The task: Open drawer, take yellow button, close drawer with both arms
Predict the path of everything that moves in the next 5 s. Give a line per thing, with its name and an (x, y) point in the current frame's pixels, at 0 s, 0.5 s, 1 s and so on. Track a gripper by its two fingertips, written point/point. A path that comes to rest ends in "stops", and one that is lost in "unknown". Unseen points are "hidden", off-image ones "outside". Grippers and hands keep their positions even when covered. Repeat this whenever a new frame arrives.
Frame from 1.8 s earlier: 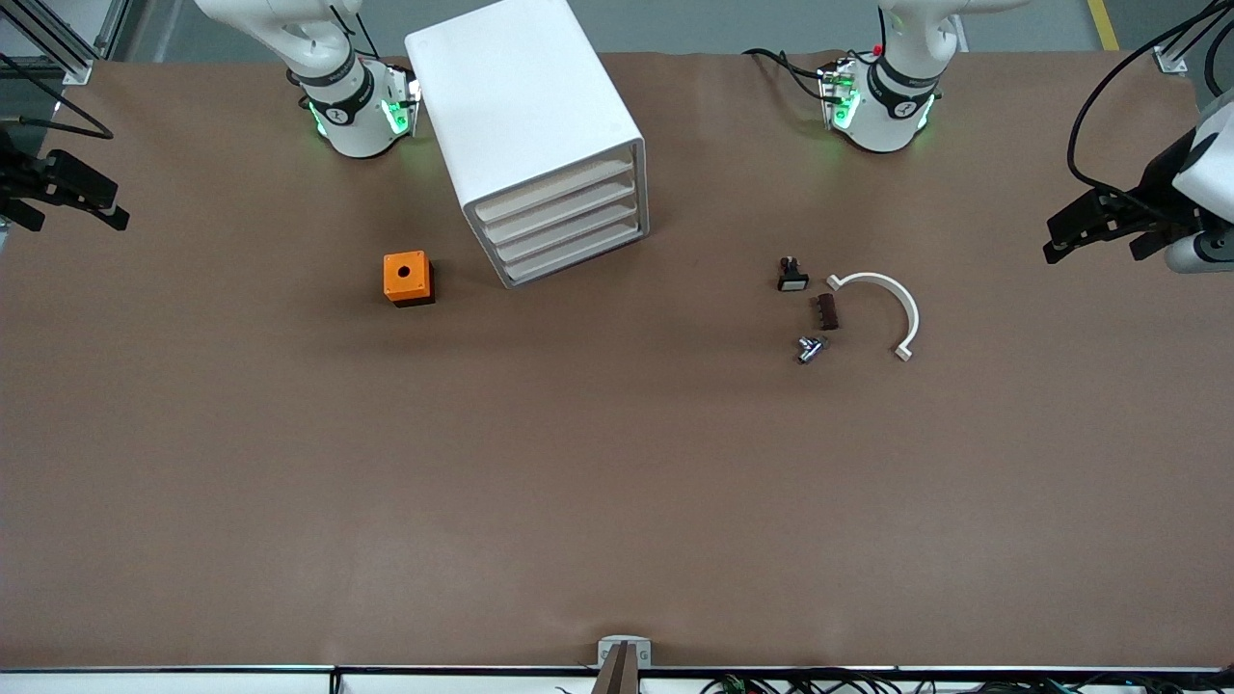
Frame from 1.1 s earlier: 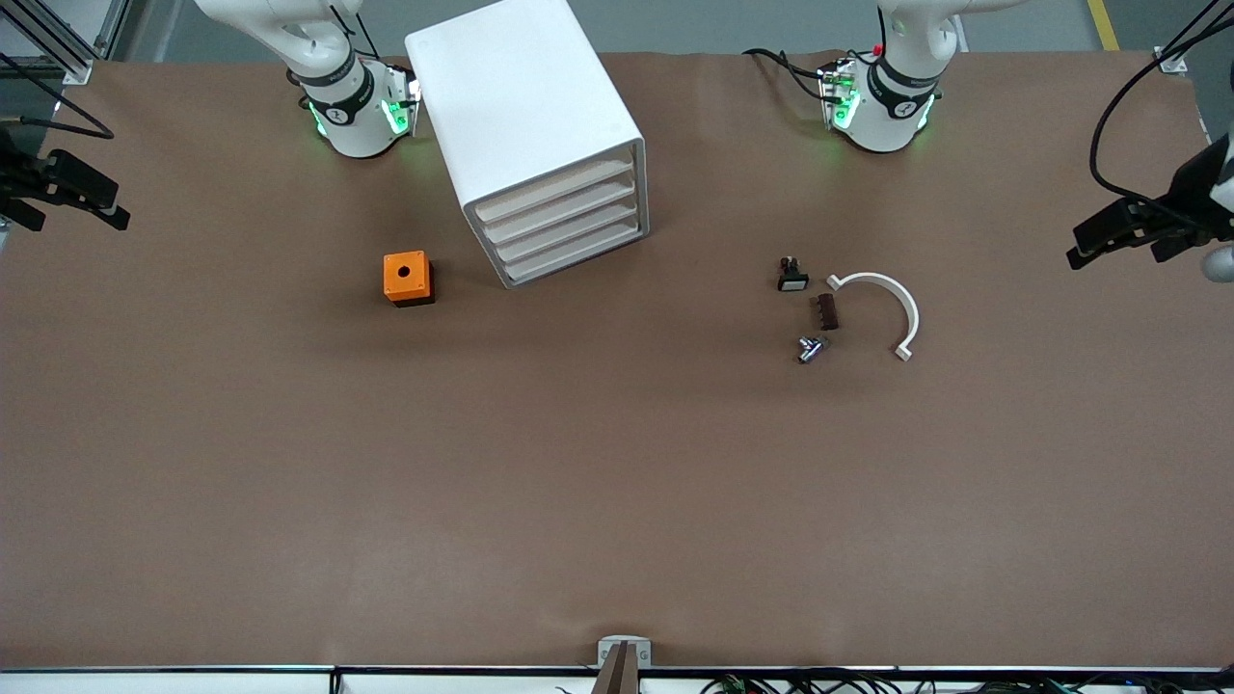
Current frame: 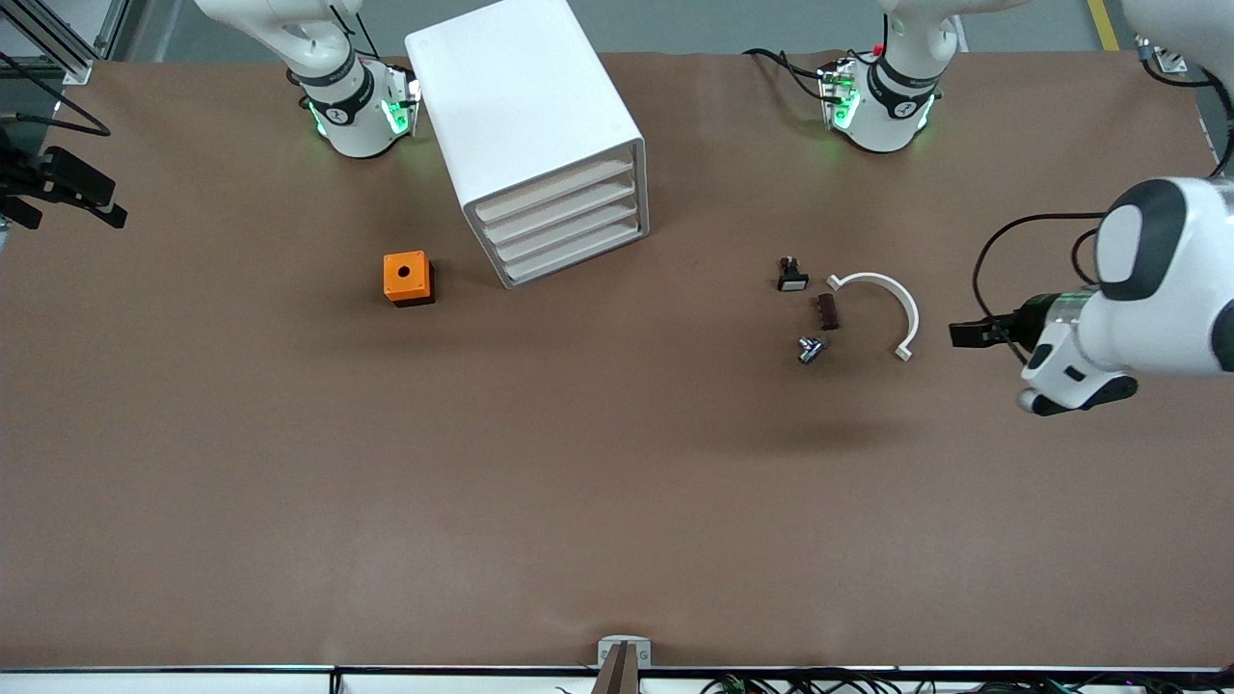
robot's left gripper: (956, 331)/(1015, 317) (879, 337)/(934, 316) (828, 349)/(878, 318) (755, 341)/(787, 292) (682, 303)/(697, 250) (646, 272)/(651, 223) (624, 232)/(624, 194) (610, 191)/(609, 165) (609, 175)/(608, 161) stops
robot's right gripper: (42, 222)/(121, 221) (40, 221)/(119, 221) (34, 221)/(114, 220) (35, 223)/(115, 222) (34, 227)/(114, 227) (34, 229)/(114, 229) (54, 251)/(131, 252) (80, 303)/(154, 304) (89, 320)/(160, 322) (137, 317)/(207, 326) (244, 301)/(306, 321)

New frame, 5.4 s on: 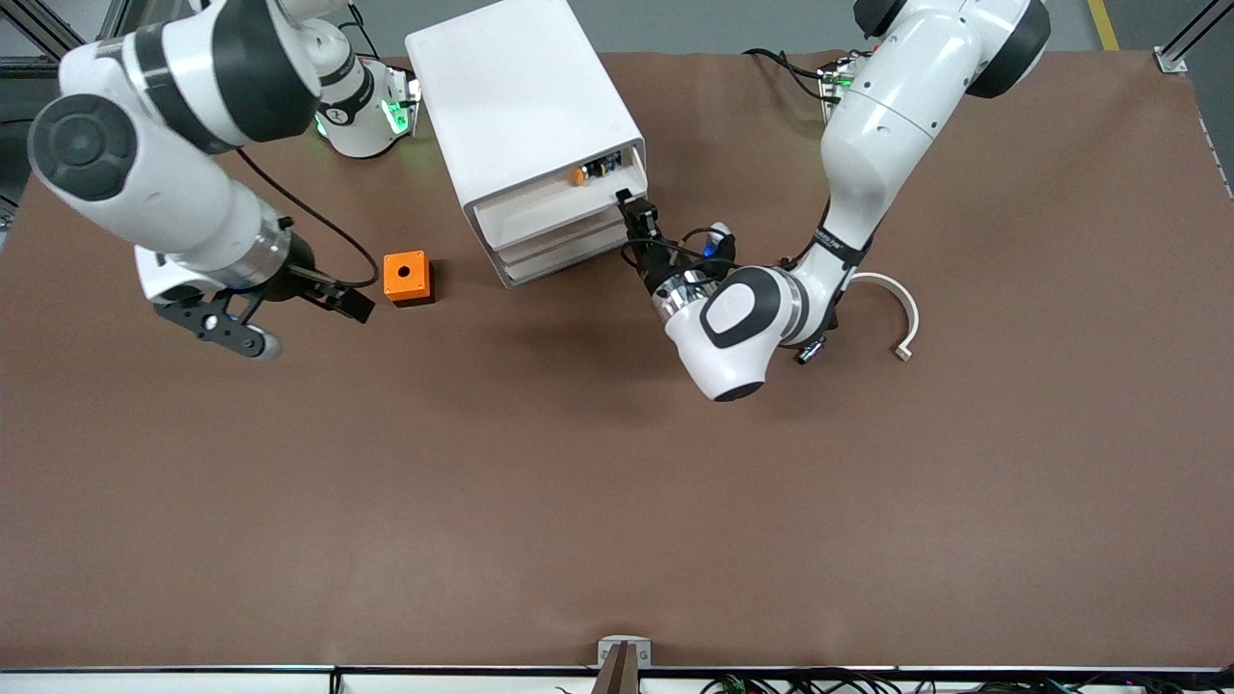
white cabinet drawer: (546, 154) (558, 185) (564, 201) stops
yellow button with black body: (596, 168) (612, 187) (620, 203) (620, 212) (618, 215) (620, 217) (622, 219) (604, 233) (577, 251) (539, 273) (375, 338)
robot's left gripper: (619, 196)/(619, 190) (637, 222)/(637, 216) (650, 240)/(650, 235) (660, 260)/(661, 241) (663, 288)/(683, 243) (673, 335)/(705, 287) (684, 374)/(722, 332) (668, 386)/(711, 349) (664, 374)/(712, 344) (656, 367)/(705, 338) (620, 338)/(671, 314)
robot's right gripper: (301, 288)/(362, 314) (406, 254)/(461, 288) (499, 212)/(549, 248) (548, 185)/(593, 222) (580, 189)/(620, 227) (601, 191)/(639, 228) (604, 198)/(637, 231) (612, 209)/(628, 225) (611, 218)/(628, 234) (527, 271)/(549, 285) (355, 337)/(381, 346)

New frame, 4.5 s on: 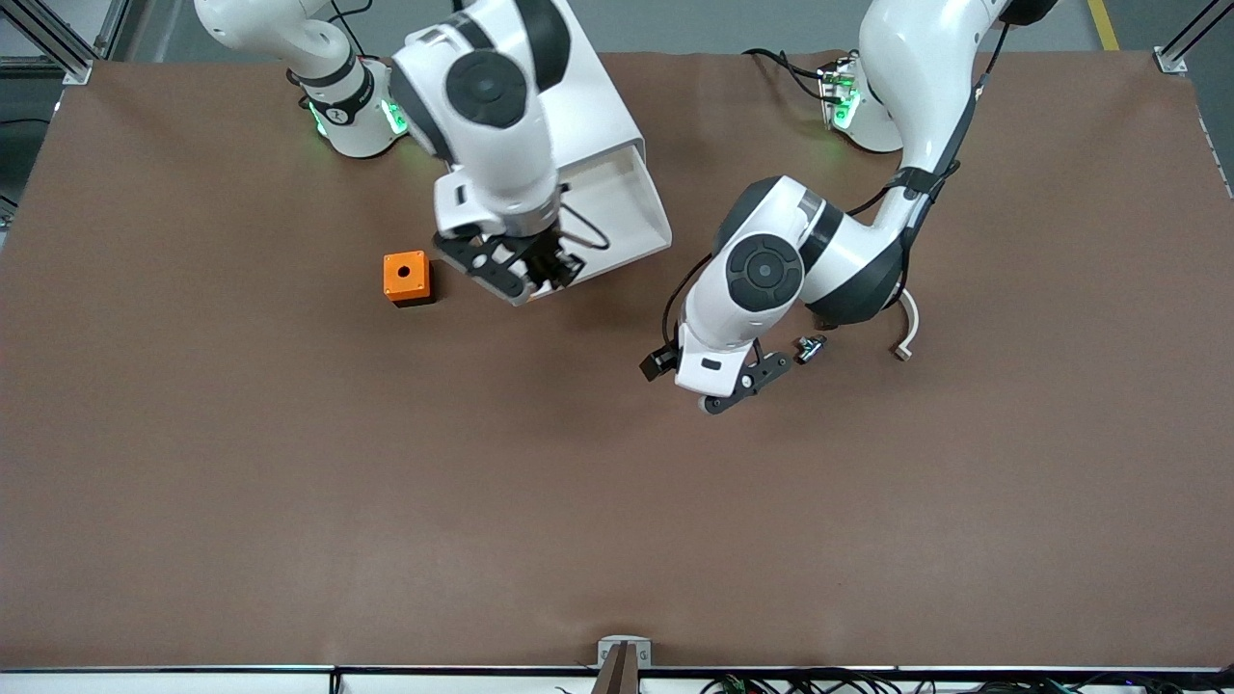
white cabinet drawer: (565, 206) (565, 206) (563, 204) (559, 194) (549, 167) (539, 140) (530, 118) stops
yellow button with black body: (551, 268) (387, 333) (281, 400) (252, 454) (260, 461) (267, 467) stops
robot's left gripper: (657, 369)/(706, 339) (622, 341)/(674, 316) (592, 312)/(644, 289) (568, 283)/(620, 262) (550, 249)/(602, 229) (543, 230)/(593, 208) (537, 217)/(585, 193) (537, 219)/(585, 193) (552, 249)/(602, 224) (633, 266)/(694, 244) (809, 257)/(879, 239)
robot's right gripper: (537, 266)/(559, 280) (367, 333)/(393, 342) (246, 407)/(270, 410) (248, 457)/(271, 458) (259, 468)/(281, 468) (241, 481)/(285, 479) (193, 446)/(251, 444) (105, 374)/(172, 373) (63, 362)/(137, 359) (54, 307)/(132, 301) (37, 238)/(115, 232)

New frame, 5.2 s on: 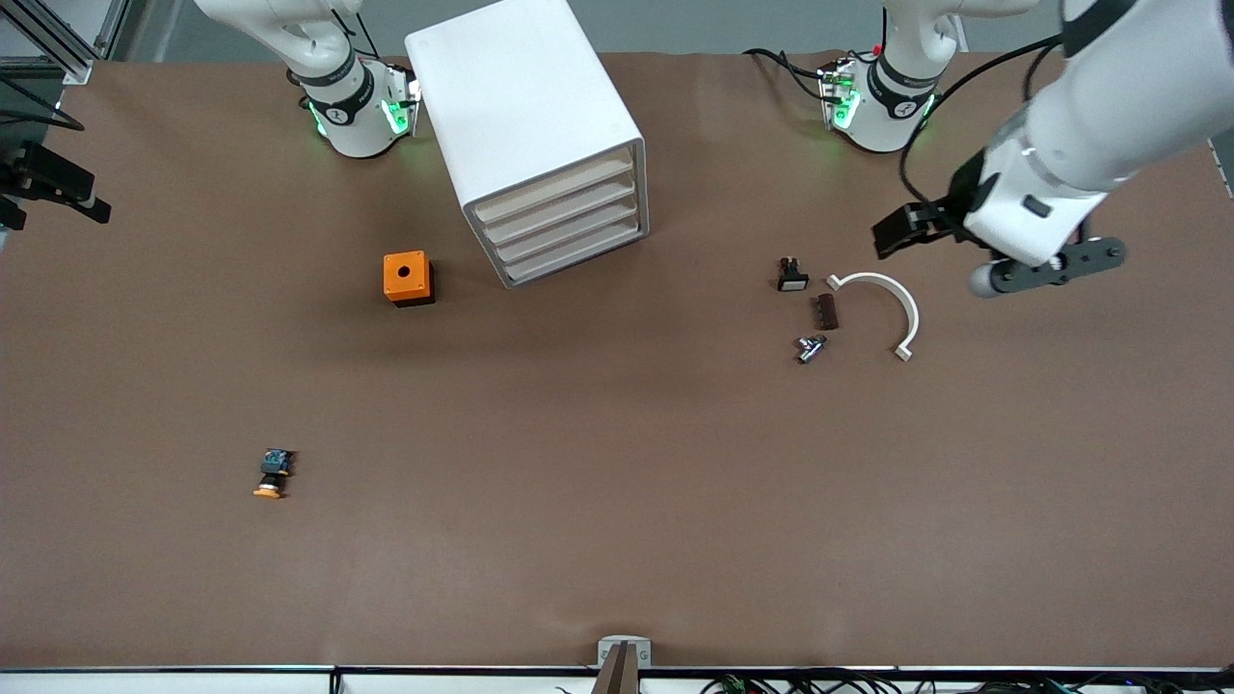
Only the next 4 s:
robot's left gripper: (880, 252)/(951, 236) (986, 252)/(1057, 242) (993, 249)/(1064, 241) (992, 240)/(1063, 232) (997, 247)/(1068, 238) (1004, 252)/(1078, 244) (1012, 251)/(1087, 244) (1015, 251)/(1091, 244) (1025, 249)/(1102, 243)

